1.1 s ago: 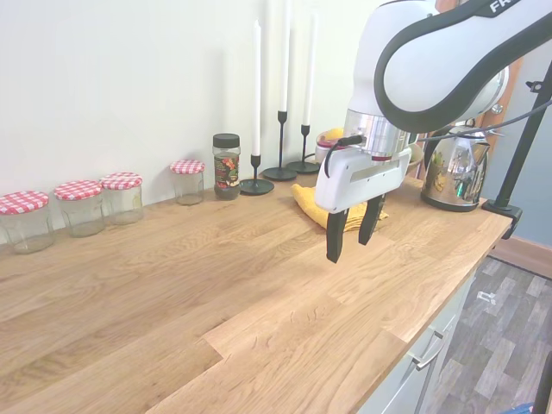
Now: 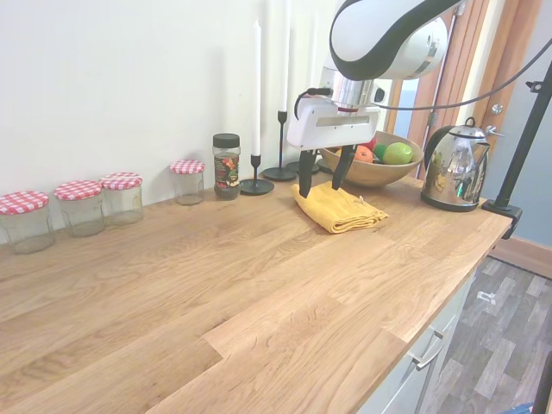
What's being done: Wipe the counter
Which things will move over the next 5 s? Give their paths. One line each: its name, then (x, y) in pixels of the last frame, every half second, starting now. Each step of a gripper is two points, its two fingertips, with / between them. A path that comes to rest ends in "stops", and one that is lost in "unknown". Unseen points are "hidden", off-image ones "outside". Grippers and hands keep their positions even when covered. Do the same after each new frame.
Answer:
yellow folded cloth: (337, 208) (337, 208) (337, 208) (337, 208) (337, 208) (337, 208) (338, 208) (339, 207) (329, 209) (304, 216) (260, 235)
white gripper with black fingers: (304, 197)/(335, 189) (319, 182)/(347, 178) (331, 183)/(358, 179) (332, 193)/(359, 189) (330, 204)/(358, 201) (330, 213)/(357, 210) (339, 214)/(357, 209) (344, 215)/(356, 209) (335, 217)/(345, 212) (311, 224)/(322, 217) (269, 244)/(280, 236)

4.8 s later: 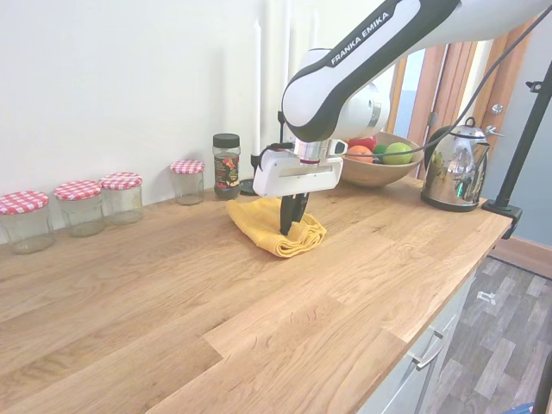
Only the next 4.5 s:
yellow folded cloth: (276, 226) (236, 248) (210, 267) (201, 275) (222, 260) (259, 239) (293, 225) (321, 214) stops
white gripper with black fingers: (284, 235)/(295, 228) (247, 257)/(257, 248) (223, 275)/(234, 265) (217, 282)/(226, 271) (236, 267)/(246, 257) (270, 247)/(281, 239) (303, 233)/(313, 226) (329, 222)/(340, 216) stops

